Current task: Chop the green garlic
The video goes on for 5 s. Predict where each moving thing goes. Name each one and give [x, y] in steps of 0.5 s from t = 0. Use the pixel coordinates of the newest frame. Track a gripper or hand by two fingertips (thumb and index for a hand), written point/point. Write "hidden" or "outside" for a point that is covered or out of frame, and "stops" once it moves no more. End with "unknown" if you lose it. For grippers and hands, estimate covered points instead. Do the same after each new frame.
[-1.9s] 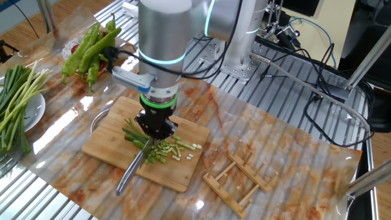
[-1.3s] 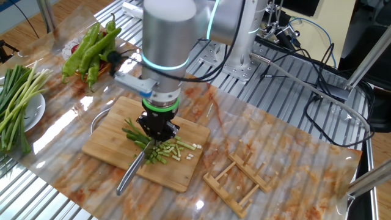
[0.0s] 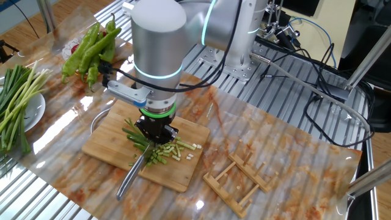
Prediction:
gripper: [156, 146]/[156, 146] [156, 144]/[156, 144] [155, 139]/[155, 139] [153, 138]/[152, 138] [152, 140]/[152, 140] [155, 141]/[155, 141] [155, 142]/[155, 142] [154, 143]/[154, 143] [155, 143]/[154, 143] [155, 143]/[154, 143] [154, 139]/[154, 139]

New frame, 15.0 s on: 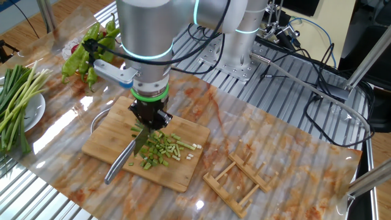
gripper: [152, 132]/[151, 132] [153, 136]/[152, 136] [152, 139]/[152, 138] [152, 130]/[152, 130] [149, 129]/[149, 129] [149, 131]/[149, 131] [151, 136]/[151, 136] [151, 137]/[151, 137] [153, 136]/[152, 136] [149, 142]/[148, 142] [151, 139]/[151, 139]

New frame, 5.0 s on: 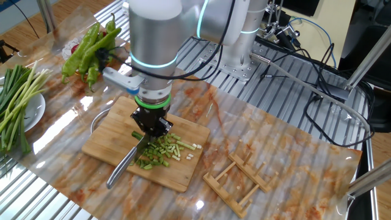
steel cleaver: [141, 144] [139, 143] [137, 142] [135, 141] [135, 139] [136, 141] [136, 141] [136, 144] [135, 145] [133, 144] [132, 139]
gripper: [151, 140]/[151, 139] [151, 137]/[150, 137] [148, 135]/[148, 135] [146, 133]/[145, 133] [147, 136]/[147, 135] [148, 136]/[147, 136] [147, 139]/[147, 138] [148, 138]/[148, 138] [146, 139]/[146, 139] [145, 135]/[144, 135] [142, 133]/[142, 133]

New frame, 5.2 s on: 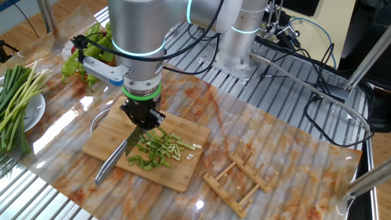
steel cleaver: [131, 137] [128, 134] [124, 131] [122, 129] [124, 128] [125, 127] [125, 127] [125, 127] [125, 123] [122, 125] [121, 124]
human hand: outside outside outside outside outside [133, 149]/[156, 125] [139, 141]/[150, 125] [141, 147]/[146, 137] [139, 149]/[142, 141] [126, 149]/[134, 135] [130, 158]/[137, 139]
gripper: [144, 131]/[143, 131] [141, 133]/[140, 132] [138, 128]/[138, 128] [136, 125]/[136, 125] [137, 122]/[137, 122] [140, 121]/[140, 121] [141, 122]/[140, 122] [141, 122]/[140, 122] [140, 119]/[140, 119] stops

